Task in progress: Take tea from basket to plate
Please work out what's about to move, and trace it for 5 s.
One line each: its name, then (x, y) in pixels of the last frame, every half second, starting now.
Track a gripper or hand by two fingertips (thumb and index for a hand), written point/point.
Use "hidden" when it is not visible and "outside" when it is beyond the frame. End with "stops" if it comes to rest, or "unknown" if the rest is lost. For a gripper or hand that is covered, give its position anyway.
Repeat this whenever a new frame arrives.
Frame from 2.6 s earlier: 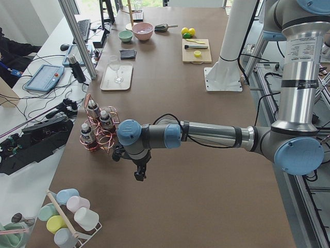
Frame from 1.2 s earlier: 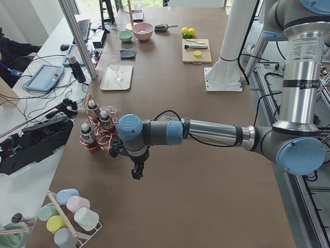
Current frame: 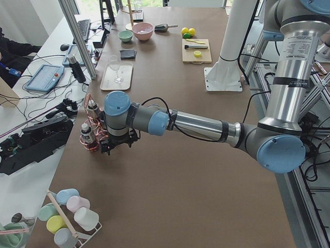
copper wire basket: (100, 128) (100, 128) (100, 128) (100, 128) (100, 128) (100, 126) (99, 122) (98, 119) (119, 110) (145, 99) (152, 87)
tea bottle: (95, 112) (95, 112) (95, 112) (95, 112) (95, 112) (95, 111) (94, 107) (93, 104) (110, 96) (131, 87) (140, 75)
tea bottle: (89, 137) (89, 137) (89, 137) (89, 137) (89, 137) (89, 136) (89, 133) (89, 130) (111, 121) (137, 110) (145, 95)
tea bottle: (108, 124) (108, 124) (108, 124) (108, 124) (108, 124) (108, 122) (107, 119) (107, 115) (127, 105) (150, 94) (157, 82)
robot's left gripper: (110, 154)/(129, 147) (90, 133)/(110, 130) (83, 110)/(103, 110) (79, 97)/(98, 97) (77, 99)/(95, 99) (79, 103)/(96, 103) (85, 104)/(92, 104) (83, 96)/(87, 96) (106, 76)/(111, 76) (132, 69)/(136, 68) (148, 56)/(152, 55)

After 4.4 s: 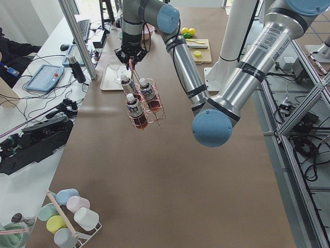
copper wire basket: (144, 100) (151, 88) (158, 76) (164, 71) (169, 70) (174, 70) stops
tea bottle: (130, 89) (139, 76) (147, 64) (155, 59) (162, 58) (168, 57) stops
tea bottle: (136, 112) (144, 97) (152, 83) (158, 77) (163, 76) (168, 75) stops
tea bottle: (150, 95) (156, 84) (163, 72) (169, 67) (175, 66) (180, 65) stops
robot's left gripper: (128, 70)/(133, 69) (147, 58)/(151, 57) (158, 48)/(161, 47) (165, 42)/(169, 42) (168, 43)/(171, 42) (168, 44)/(172, 44) stops
robot's right gripper: (167, 8)/(169, 4) (167, 8)/(169, 4) (167, 9)/(169, 4) (167, 9)/(169, 4) (168, 9)/(169, 4) (168, 9)/(169, 4) (167, 9)/(169, 4) (165, 9)/(166, 5) (159, 11)/(161, 6) (152, 18)/(156, 13) (150, 26)/(156, 21)

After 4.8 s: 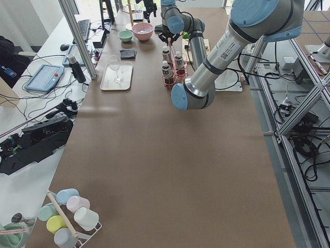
tea bottle: (167, 58) (167, 58) (167, 58) (167, 58) (167, 58) (167, 58) (165, 55) (161, 48) (153, 43) (137, 49) (125, 53)
person's hand: outside outside outside outside outside outside (7, 66)/(10, 70) (11, 67)/(13, 72) (14, 69)/(16, 73) outside outside
robot's right gripper: (149, 24)/(155, 19) (152, 30)/(159, 25) (158, 38)/(166, 32) (162, 45)/(170, 39) (162, 47)/(168, 42) (162, 50)/(168, 46) (164, 51)/(168, 48) (160, 41)/(163, 39) (153, 29)/(156, 28) (134, 33)/(137, 32) (121, 44)/(122, 42)

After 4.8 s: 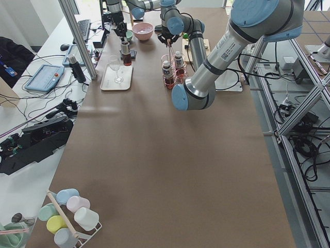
copper wire basket: (174, 70) (167, 74) (160, 77) (149, 83) (126, 97) (103, 111) (99, 115) (104, 115) (103, 118) (103, 120) (101, 123)
tea bottle: (126, 52) (123, 55) (121, 57) stops
tea bottle: (168, 75) (161, 81) (155, 86) (143, 94) (117, 108) (92, 122) (88, 127) (94, 127) (93, 130) (92, 132) (90, 134)
tea bottle: (179, 65) (172, 68) (165, 71) (154, 77) (132, 92) (110, 107) (107, 111) (112, 110) (112, 113) (111, 116) (109, 119)
person's hand: outside outside outside outside outside (4, 52)/(8, 56) (4, 51)/(8, 55) (3, 50)/(8, 53) (3, 50)/(8, 53) (3, 49)/(7, 52) (2, 47)/(6, 50)
robot's left gripper: (167, 47)/(170, 47) (164, 46)/(167, 46) (159, 43)/(162, 43) (137, 64)/(141, 64) (120, 88)/(124, 87) (94, 89)/(99, 89) (82, 91)/(87, 91) (81, 90)/(85, 91) (81, 93)/(86, 94) (82, 95)/(86, 96) (83, 100)/(87, 101)
robot's right gripper: (124, 41)/(126, 39) (118, 47)/(119, 45) (118, 48)/(119, 46) (117, 45)/(119, 40) (129, 28)/(130, 23) (152, 12)/(152, 7) (166, 5)/(166, 1) (170, 3)/outside stops

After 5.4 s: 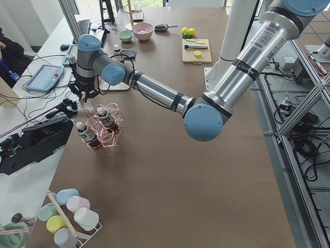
robot's left gripper: (81, 101)/(85, 102) (81, 101)/(86, 103) (82, 102)/(86, 103) (82, 102)/(87, 103) (83, 102)/(87, 103) (83, 103)/(88, 104) (79, 104)/(93, 107) (77, 103)/(96, 107) (81, 101)/(100, 103) (101, 109)/(116, 100) (110, 123)/(119, 107)

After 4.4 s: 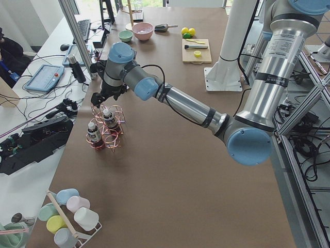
robot's left gripper: (98, 107)/(114, 100) (110, 120)/(119, 105) (116, 148)/(121, 131) (131, 174)/(131, 155) (139, 169)/(137, 151) (145, 175)/(147, 157) stops

